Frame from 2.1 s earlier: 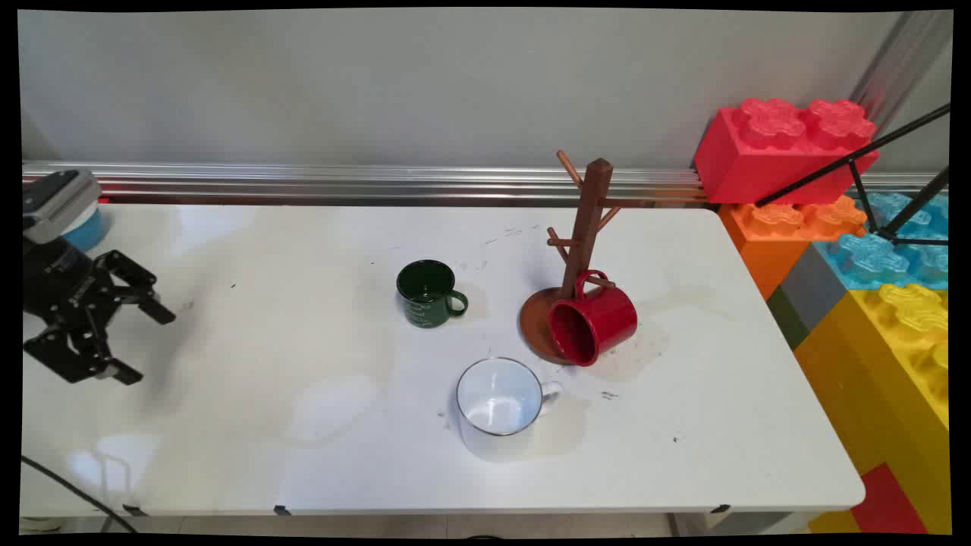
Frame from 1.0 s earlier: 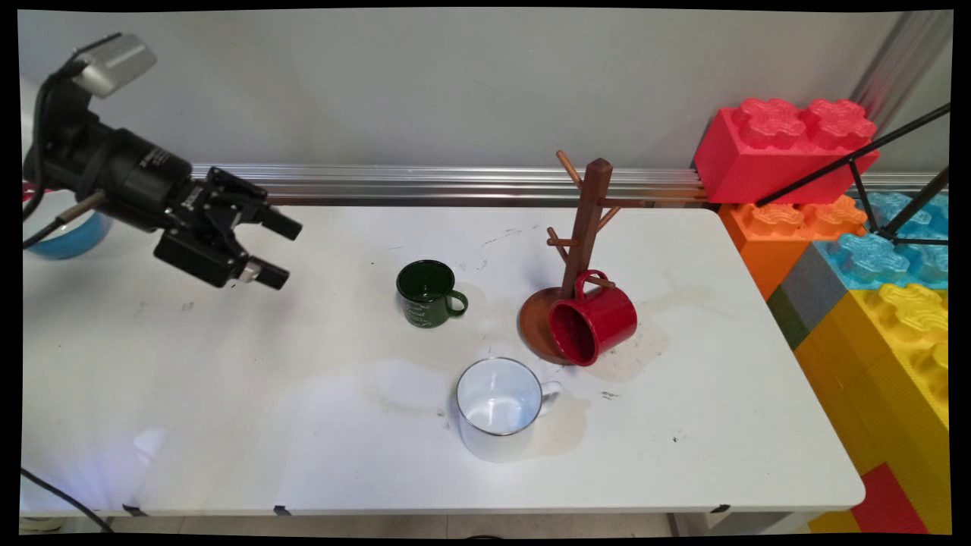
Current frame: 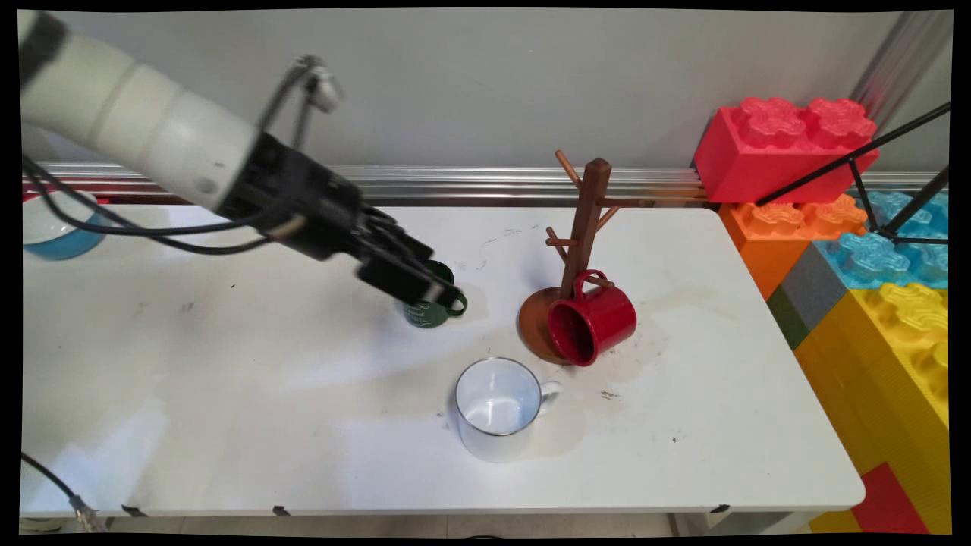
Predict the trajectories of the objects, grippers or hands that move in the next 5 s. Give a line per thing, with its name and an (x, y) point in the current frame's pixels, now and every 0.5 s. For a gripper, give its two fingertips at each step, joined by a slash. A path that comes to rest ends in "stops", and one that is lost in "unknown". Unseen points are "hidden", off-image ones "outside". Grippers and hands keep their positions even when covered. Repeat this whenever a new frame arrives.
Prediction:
red mug: (593, 323) (593, 323) (593, 323) (593, 323) (593, 323) (593, 323) (593, 323) (595, 322) (603, 320) (602, 320) (614, 320)
black robot gripper: (452, 279)/(460, 299) (515, 315)/(533, 327) (552, 333)/(578, 347) (576, 333)/(604, 356) (592, 329)/(621, 361) (603, 325)/(636, 360) (614, 323)/(646, 359) (617, 327)/(642, 355) (620, 338)/(627, 348) (619, 335)/(627, 344) (632, 331)/(639, 339)

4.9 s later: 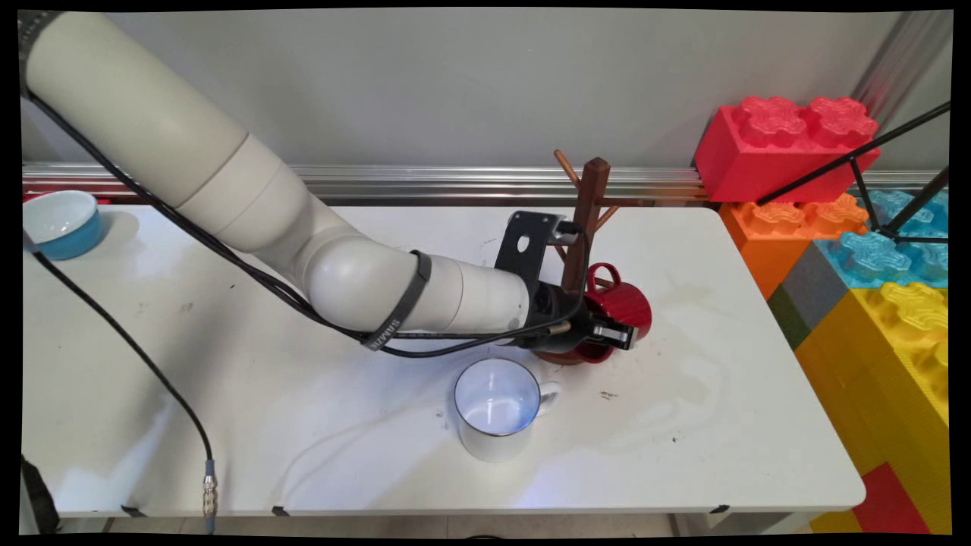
red mug: (608, 318) (630, 323) (644, 327) (622, 319) (587, 307) (533, 287) (470, 269) (410, 256) (372, 272) (346, 301) (319, 331)
black robot gripper: (625, 331)/(633, 338) (649, 333)/(657, 341) (667, 338)/(674, 345) (643, 333)/(650, 341) (606, 325)/(613, 332) (543, 309)/(549, 316) (468, 294)/(471, 301) (398, 284)/(398, 290) (355, 300)/(352, 306) (325, 328)/(321, 336) (295, 357)/(289, 366)

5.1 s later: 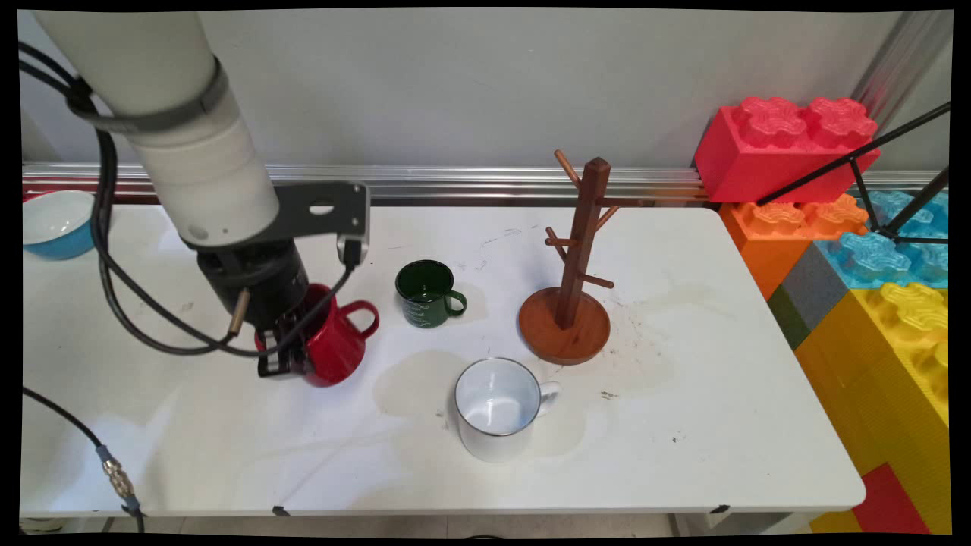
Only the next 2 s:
red mug: (316, 335) (323, 355) (331, 373) (337, 384) (341, 389)
black robot gripper: (291, 361)/(285, 370) (302, 380)/(297, 389) (313, 398)/(308, 407) (322, 408)/(317, 417) (328, 413)/(323, 422)

